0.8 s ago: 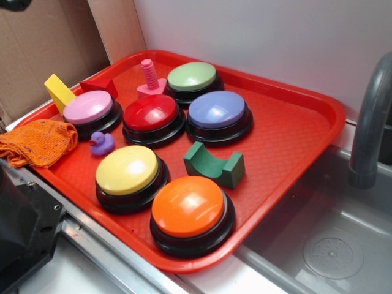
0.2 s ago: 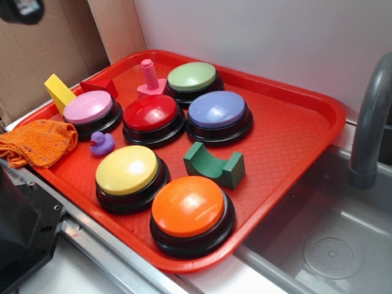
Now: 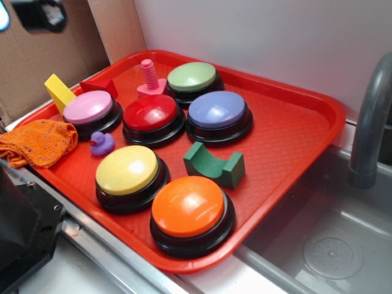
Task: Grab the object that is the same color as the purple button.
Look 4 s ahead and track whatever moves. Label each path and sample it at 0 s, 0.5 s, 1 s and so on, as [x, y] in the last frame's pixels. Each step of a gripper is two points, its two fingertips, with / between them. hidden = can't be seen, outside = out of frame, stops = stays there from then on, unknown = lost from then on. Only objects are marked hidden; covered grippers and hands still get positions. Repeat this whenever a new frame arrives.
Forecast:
purple rubber duck: [102, 144] [102, 144] [102, 144] [100, 144] [98, 144] [88, 130] [72, 107] [57, 83] [48, 69]
robot's right gripper: [7, 33]/[52, 34] [43, 84]/[89, 81] [64, 112]/[104, 113] [73, 129]/[112, 132] [78, 135]/[115, 139] [86, 140]/[109, 143] [81, 139]/[99, 140] [58, 99]/[78, 96] [39, 55]/[61, 49]

